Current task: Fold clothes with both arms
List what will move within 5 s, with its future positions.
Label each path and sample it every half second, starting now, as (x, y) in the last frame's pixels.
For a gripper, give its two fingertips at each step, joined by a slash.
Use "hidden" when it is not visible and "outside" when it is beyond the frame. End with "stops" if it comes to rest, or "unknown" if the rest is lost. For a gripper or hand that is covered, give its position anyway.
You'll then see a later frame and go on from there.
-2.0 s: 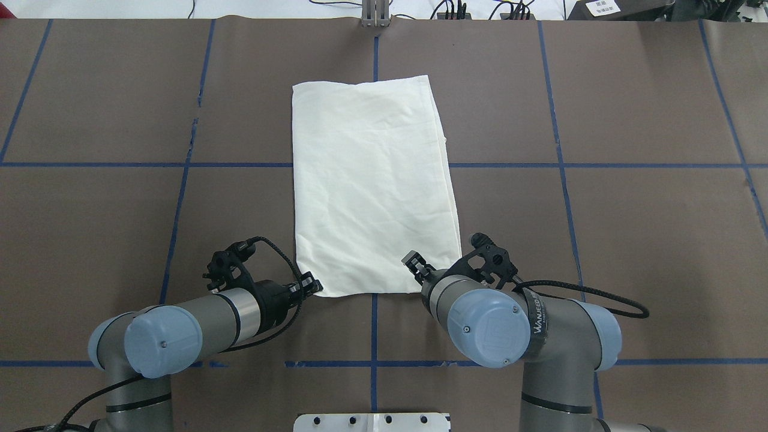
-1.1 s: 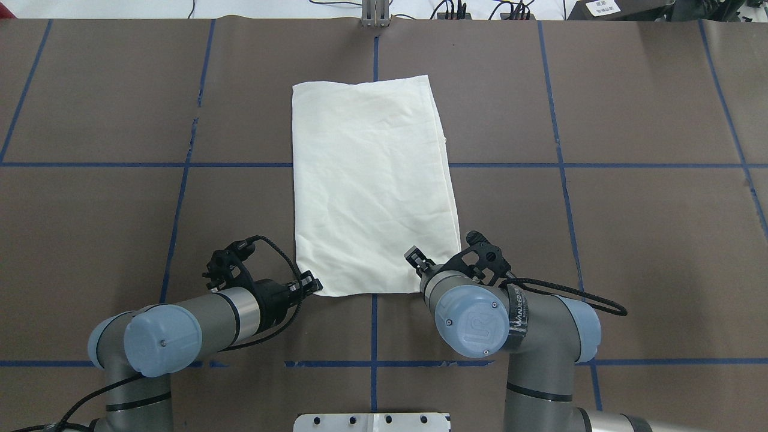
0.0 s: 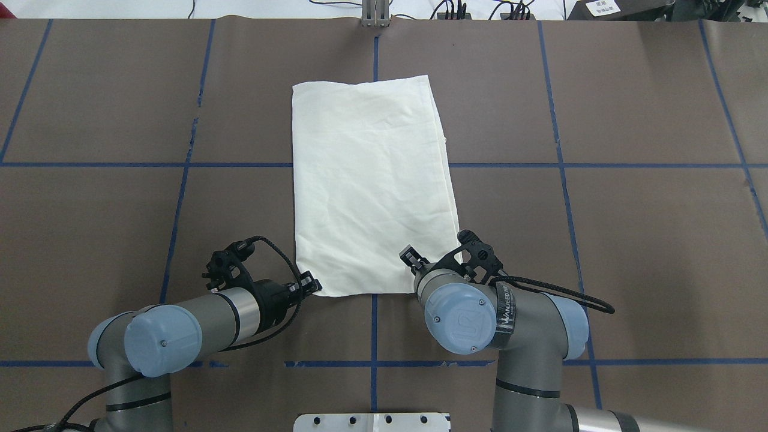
white cloth: (374, 190) (374, 190) (374, 189) (373, 188) (383, 220) (391, 249) (393, 254) (392, 245) (392, 238) stops
robot's left gripper: (318, 285)/(319, 284) (318, 285)/(319, 284) (318, 285)/(319, 284) (321, 283)/(322, 282) (321, 282)/(322, 281) (299, 291)/(301, 290) (305, 296)/(306, 295) (318, 247)/(320, 246) (323, 205)/(325, 204) (331, 190)/(333, 189) (334, 183)/(336, 183)
robot's right gripper: (413, 259)/(439, 286) (412, 259)/(433, 282) (420, 265)/(424, 270) (419, 256)/(420, 257) (424, 281)/(425, 283) (437, 331)/(439, 332) (442, 317)/(443, 319) (448, 270)/(450, 272) (444, 236)/(446, 238) (454, 225)/(456, 227) (442, 214)/(444, 215)

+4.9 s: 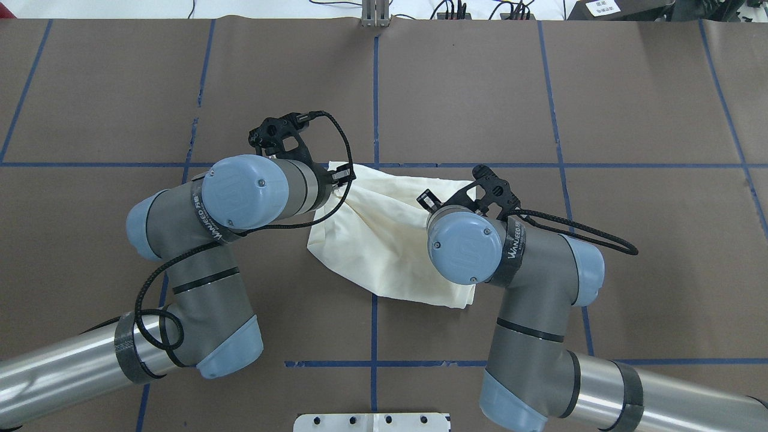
robot's left gripper: (334, 184)/(335, 183) (335, 184)/(337, 183) (337, 185)/(339, 184) (339, 185)/(340, 184) (336, 183)/(342, 182) (302, 162)/(339, 159) (283, 153)/(327, 151) (282, 153)/(326, 151) (280, 154)/(324, 152) (281, 157)/(325, 155) (302, 201)/(342, 203)
robot's right gripper: (444, 216)/(445, 217) (443, 212)/(444, 214) (442, 210)/(443, 212) (440, 205)/(442, 206) (443, 197)/(448, 201) (422, 185)/(458, 204) (403, 223)/(447, 231) (415, 224)/(459, 224) (448, 172)/(490, 171) (465, 110)/(507, 114) (453, 99)/(495, 106)

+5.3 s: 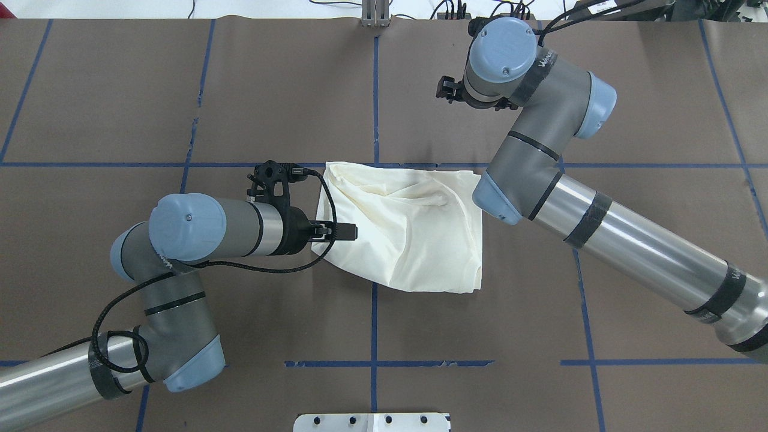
white cloth: (398, 228) (399, 228) (402, 227) (403, 227) (400, 229) (393, 231) (391, 232) (389, 234) (382, 240) (377, 244) (377, 244)
robot's left gripper: (317, 231)/(355, 233) (323, 241)/(362, 243) (330, 252)/(362, 254) (335, 255)/(350, 256) (327, 258)/(338, 259) (322, 260)/(327, 261) (323, 261)/(324, 261) (327, 263)/(329, 263) (313, 273)/(315, 273) (299, 276)/(316, 275) (293, 279)/(330, 277)

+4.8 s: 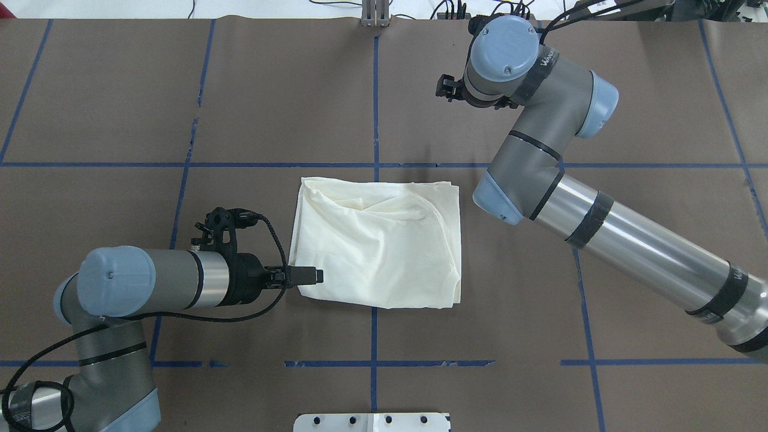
robot's left gripper: (289, 277)/(322, 276) (310, 277)/(348, 273) (308, 277)/(345, 273) (304, 278)/(340, 274) (307, 277)/(343, 272) (296, 257)/(337, 257) (216, 186)/(264, 196) (51, 112)/(99, 136) outside outside outside
robot's right gripper: (451, 98)/(494, 105) (452, 98)/(494, 105) (452, 98)/(495, 105) (453, 99)/(495, 105) (452, 100)/(495, 106) (469, 93)/(512, 99) (574, 76)/(619, 74) (732, 104)/outside outside outside outside

